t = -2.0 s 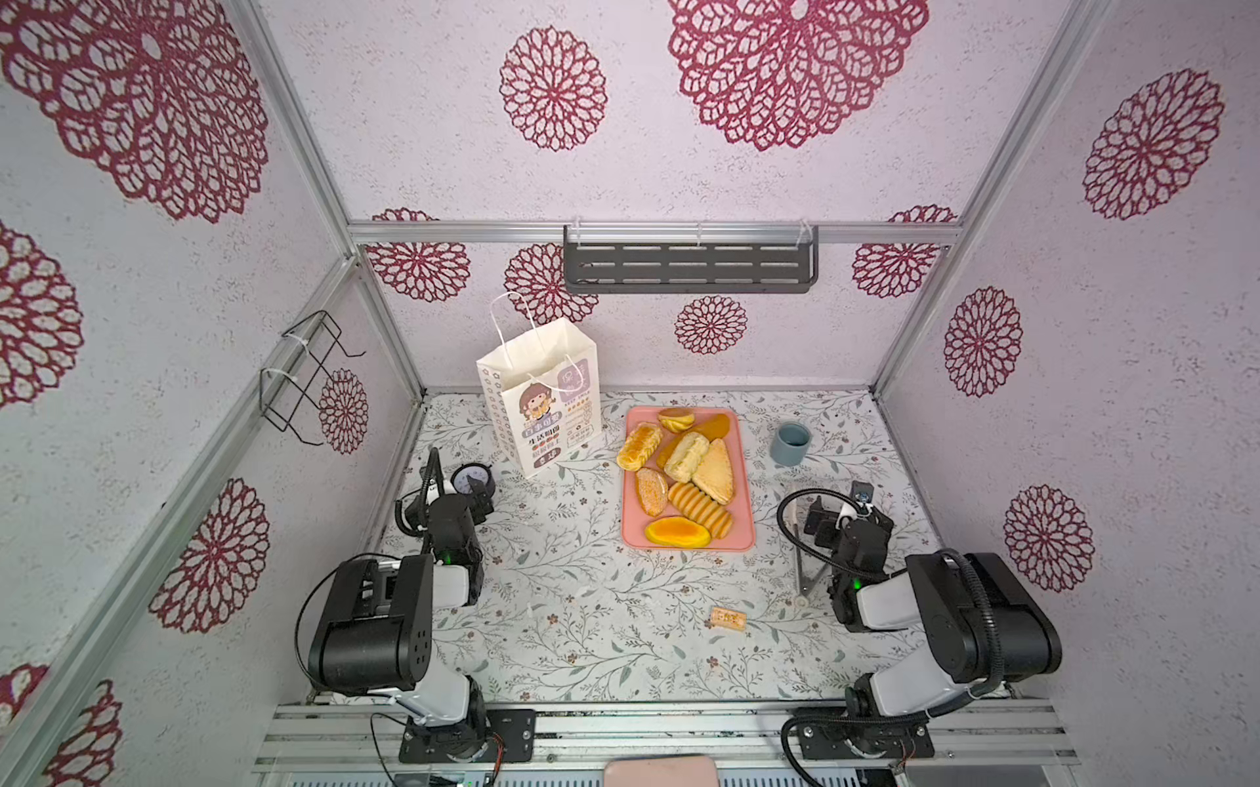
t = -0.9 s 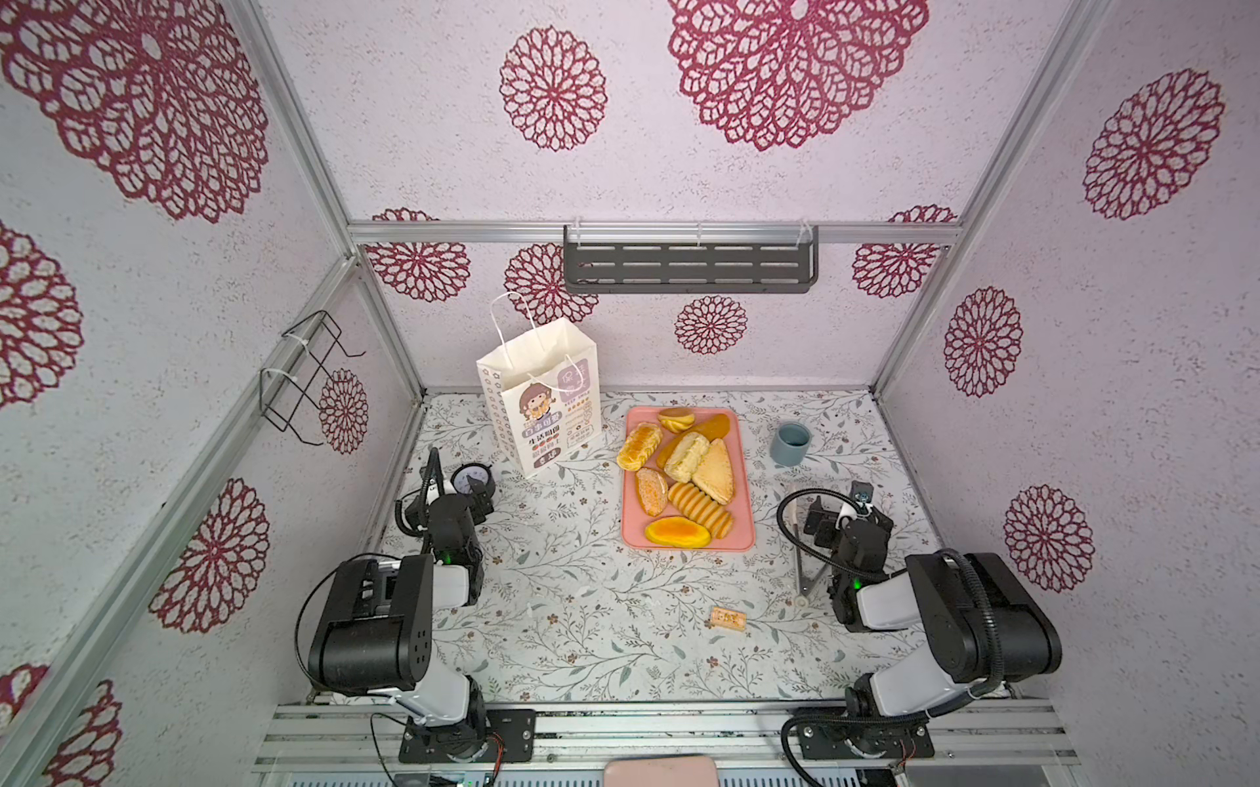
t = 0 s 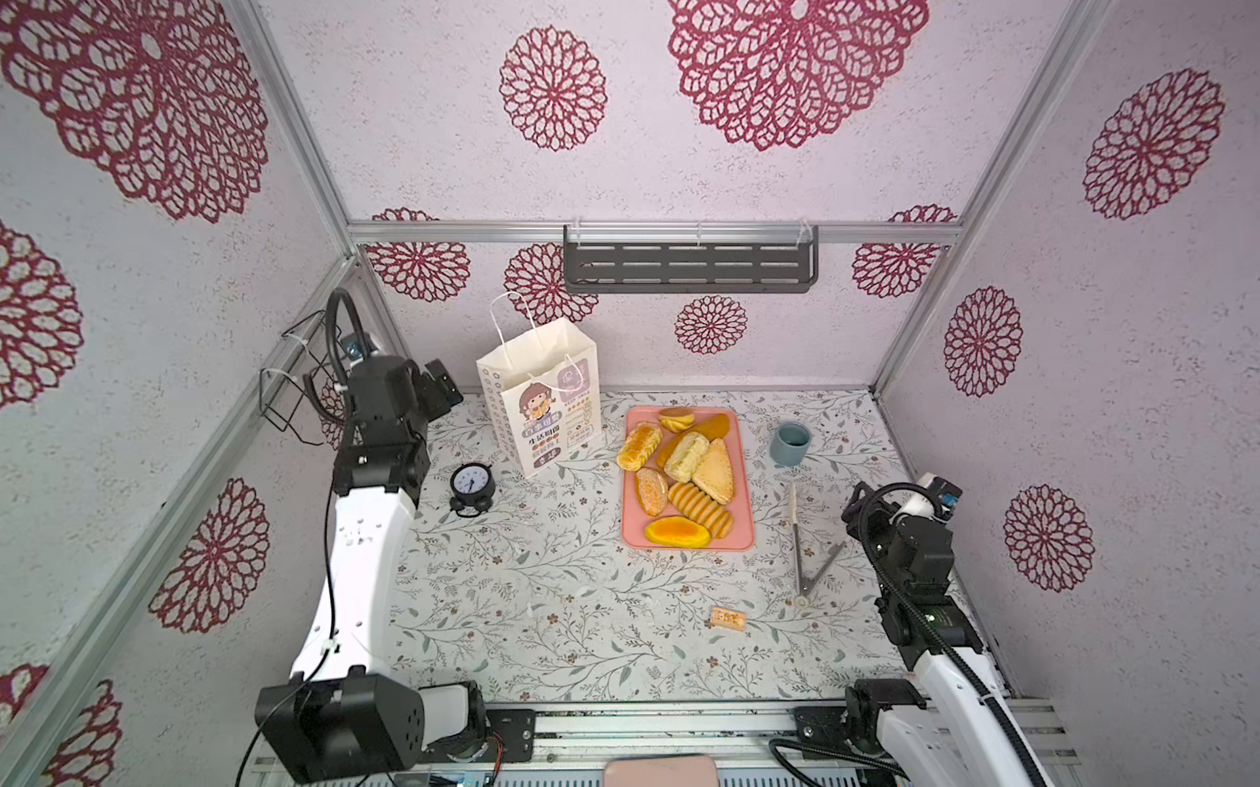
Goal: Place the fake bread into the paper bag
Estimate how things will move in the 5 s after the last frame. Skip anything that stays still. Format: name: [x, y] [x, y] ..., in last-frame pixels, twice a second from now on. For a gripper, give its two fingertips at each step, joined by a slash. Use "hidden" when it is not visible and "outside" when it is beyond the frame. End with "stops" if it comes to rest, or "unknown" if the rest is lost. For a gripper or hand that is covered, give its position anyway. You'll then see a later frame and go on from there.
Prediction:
white paper bag: [539, 397] [539, 397] [539, 397] [539, 399] [536, 402] [534, 406] [524, 423] [530, 453] [544, 481] [545, 494] [545, 494]
robot's left gripper: [384, 397]/[437, 368] [433, 358]/[479, 347] [456, 359]/[498, 350] [487, 352]/[512, 349] [499, 354]/[505, 354] [502, 364]/[503, 364] [495, 397]/[495, 396] [482, 436]/[483, 436] [504, 480]/[504, 480] [495, 489]/[501, 478] [474, 502]/[502, 459]
robot's right gripper: [857, 486]/[887, 505] [709, 481]/[737, 484] [676, 494]/[704, 495] [676, 493]/[704, 495] [681, 490]/[709, 492] [706, 471]/[755, 479] [763, 469]/[812, 484] [759, 482]/[810, 495] [766, 491]/[817, 504] [782, 505]/[832, 521] [796, 530]/[845, 552]

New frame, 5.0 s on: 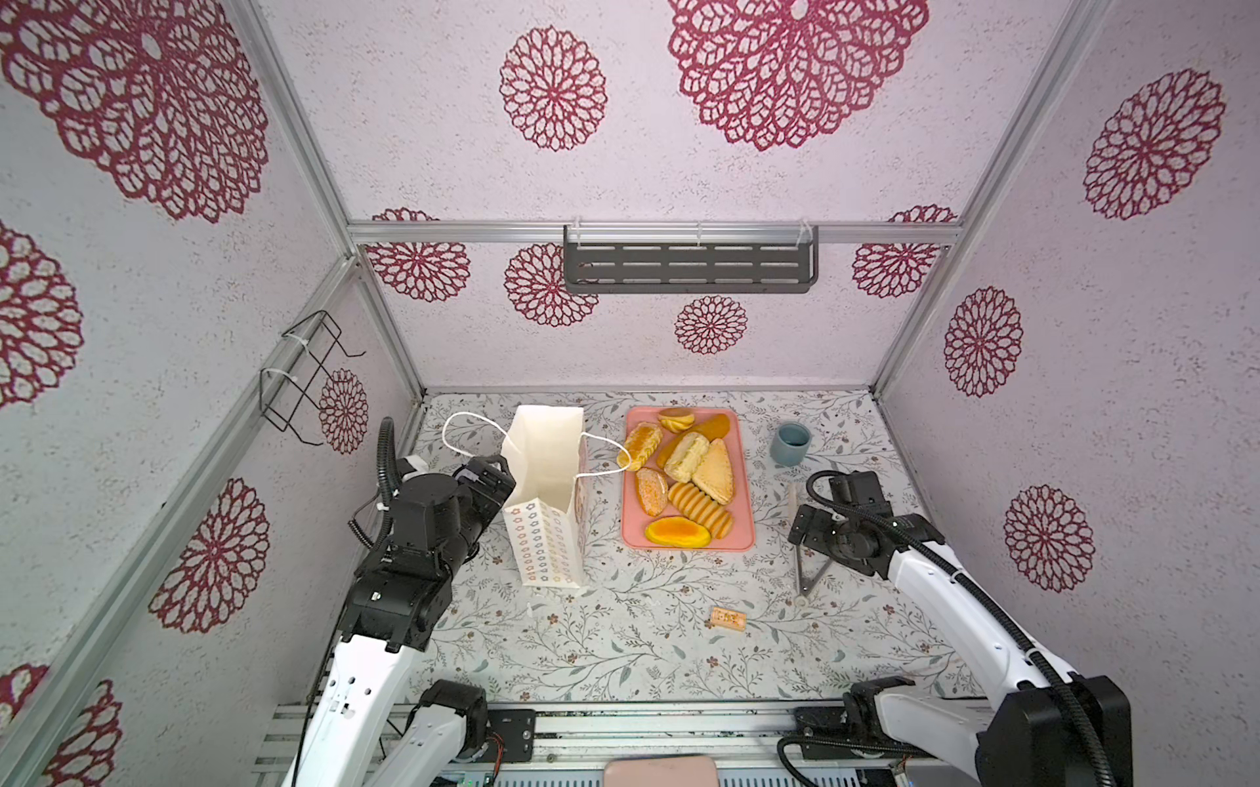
white-tipped metal tongs: [811, 545] [811, 545] [811, 545] [813, 544] [820, 543] [828, 538] [820, 511] [797, 483] stops
robot's left gripper: [474, 502]/[502, 459] [451, 479]/[502, 447] [446, 496]/[503, 469] [455, 492]/[510, 467] [455, 490]/[509, 465] [448, 475]/[505, 451] [521, 448]/[584, 442] [618, 449]/[675, 445] [643, 443]/[696, 437] [631, 438]/[684, 430] [586, 429]/[641, 420]
robot's right gripper: [796, 530]/[845, 552] [799, 545]/[846, 569] [791, 547]/[838, 571] [792, 549]/[835, 572] [802, 546]/[836, 565] [819, 549]/[834, 558] [799, 503]/[817, 512] [773, 493]/[788, 501] [759, 486]/[776, 496] [760, 482]/[779, 493] [767, 487]/[787, 497]

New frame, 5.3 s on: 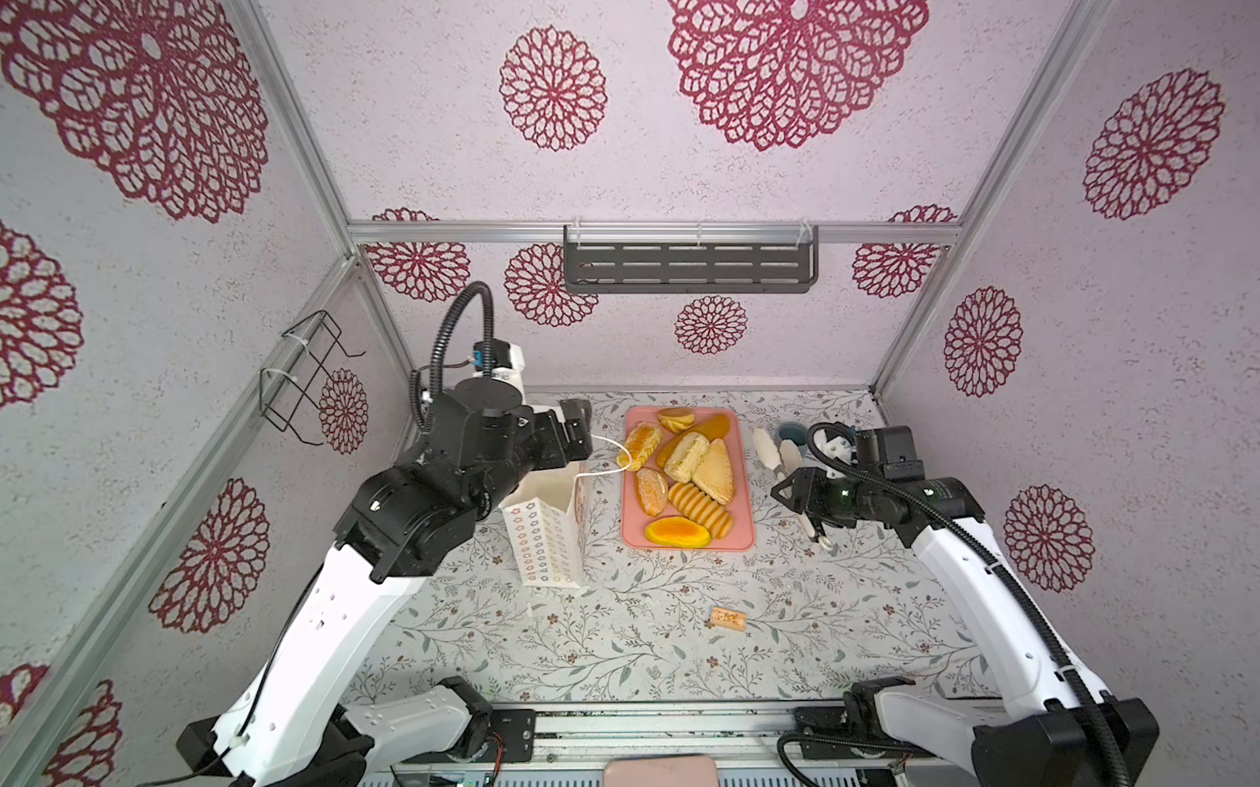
white-tipped metal tongs: [791, 484] [759, 479] [735, 472] [720, 467] [715, 466] [711, 468] [714, 467] [722, 451] [693, 424] [646, 429] [622, 447]
pale yellow bread roll: [685, 456] [685, 456] [685, 456] [685, 456] [685, 456] [685, 456] [685, 456] [687, 435] [643, 394] [589, 395] [569, 421]
robot's left gripper: [523, 416]/[586, 406] [438, 451]/[501, 429] [455, 488]/[515, 468] [477, 491]/[527, 473] [483, 490]/[530, 472] [489, 485]/[523, 474] [500, 483]/[519, 476] [510, 479]/[516, 477] stops
robot's right gripper: [773, 492]/[795, 502] [747, 494]/[772, 501] [718, 485]/[741, 491] [712, 478]/[736, 484] [707, 479]/[731, 486] [702, 477]/[725, 484] [703, 475]/[720, 480] [712, 467]/[724, 472] [684, 431]/[696, 432] [617, 440]/[629, 435] [611, 464]/[625, 458]

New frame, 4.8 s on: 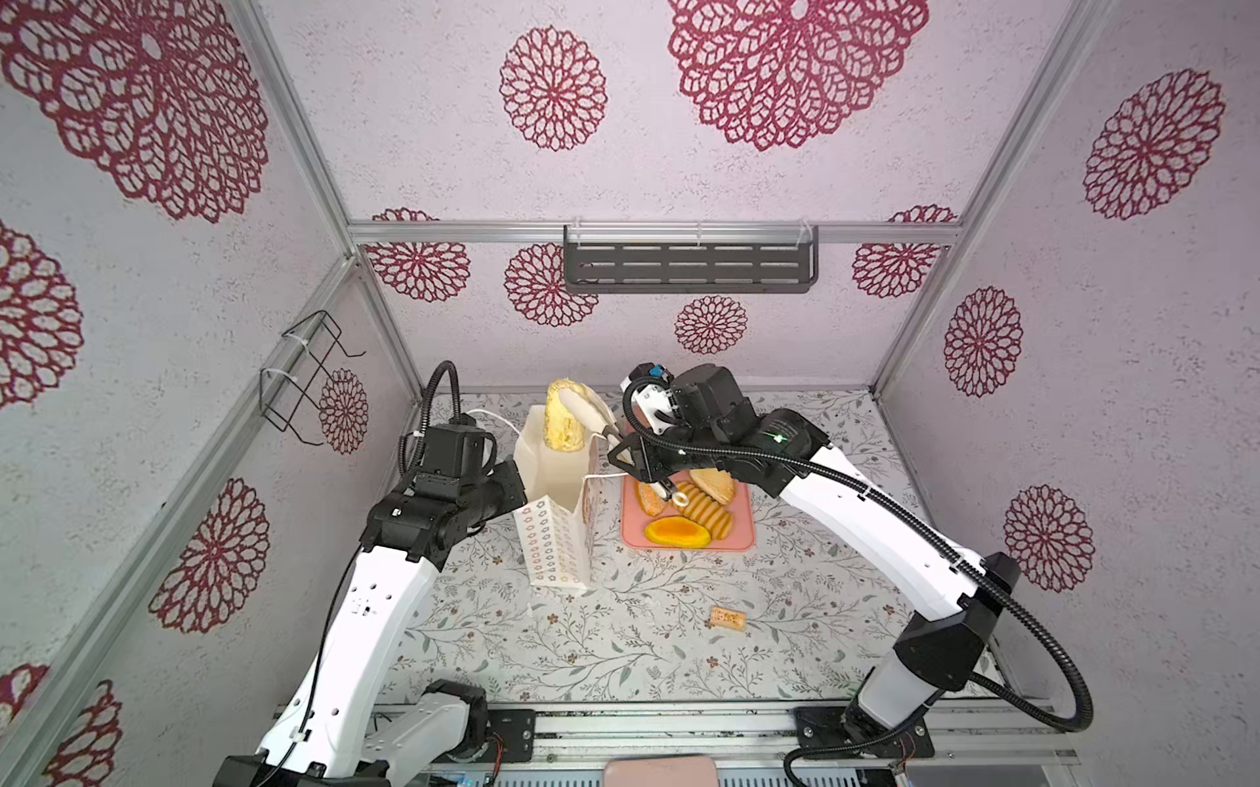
white-tipped metal tongs: [620, 445] [628, 447] [671, 439] [735, 427] [752, 453] [758, 488] [752, 495] [740, 489] [741, 485] [749, 481] [756, 477]
pale yellow bread roll: [565, 415] [568, 447] hidden hidden hidden hidden hidden hidden hidden hidden hidden
triangular toast bread: [713, 472] [713, 472] [713, 472] [713, 472] [713, 472] [713, 472] [713, 472] [713, 471] [713, 464] [715, 454] [716, 445]
robot's right gripper: [611, 457]/[623, 452] [608, 471]/[627, 463] [608, 468]/[634, 458] [700, 440]/[725, 436] [747, 490]/[770, 494] [752, 511]/[776, 518] [741, 507]/[767, 514] [732, 500]/[758, 507] [727, 500]/[748, 506] [734, 500]/[746, 504] [743, 489]/[753, 492]

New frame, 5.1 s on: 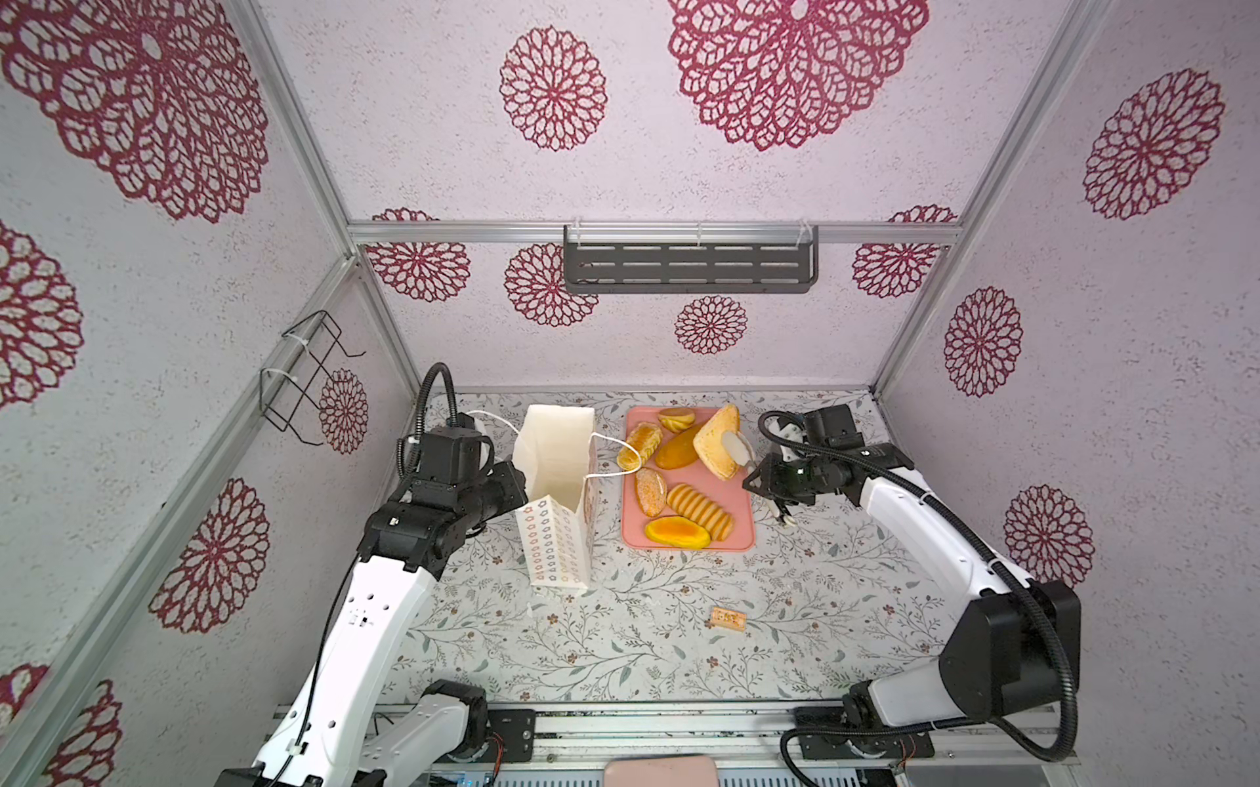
white-tipped metal tongs: [758, 476] [747, 445] [714, 428] [671, 427] [634, 440] [622, 449] [624, 451] [665, 427] [739, 473] [744, 474] [748, 454]
triangular toast bread: [717, 443] [700, 399] [658, 372] [610, 372] [572, 395] [558, 441] [557, 494] stops
robot's right gripper: [745, 484]/[755, 487] [740, 450]/[748, 453] [698, 440]/[705, 441] [659, 443]/[666, 443] [617, 447]/[626, 446] [613, 472]/[625, 468] [612, 470]/[633, 463] [652, 443]/[673, 437] [725, 485]/[746, 485] [721, 485]/[742, 488] [729, 463]/[749, 476]

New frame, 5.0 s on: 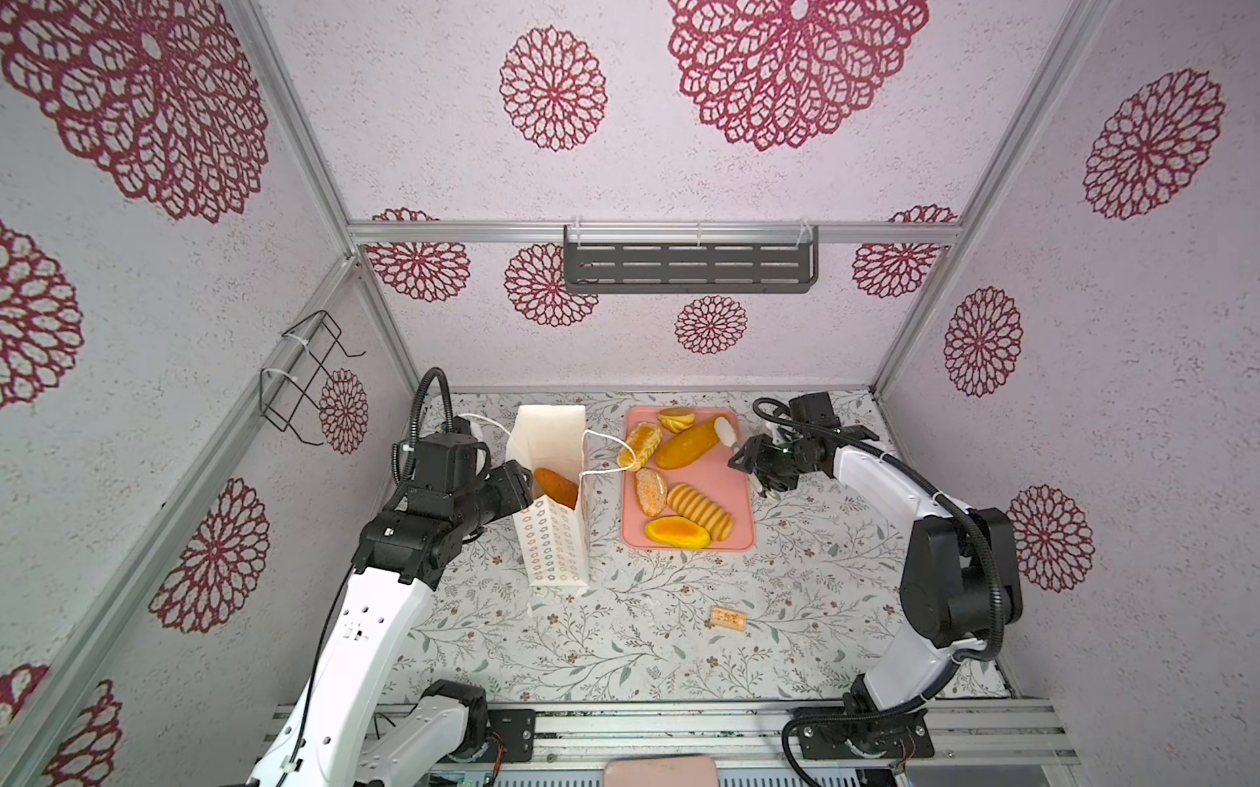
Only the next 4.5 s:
white-tipped metal tongs: [748, 454] [738, 451] [731, 449] [733, 452] [736, 456] [722, 431] [707, 406] [675, 397] [642, 423] [609, 449]
long orange baguette: [693, 441] [693, 441] [693, 441] [694, 445] [695, 449] [677, 416] [659, 384] [622, 372] [591, 404] [559, 436]
robot's right gripper: [729, 463]/[749, 476] [719, 456]/[739, 472] [714, 454]/[732, 470] [714, 452]/[728, 465] [720, 461]/[729, 470] [734, 447]/[743, 455] [710, 418]/[719, 422] [661, 404]/[671, 403] [609, 426]/[620, 421] [601, 461]/[615, 453]

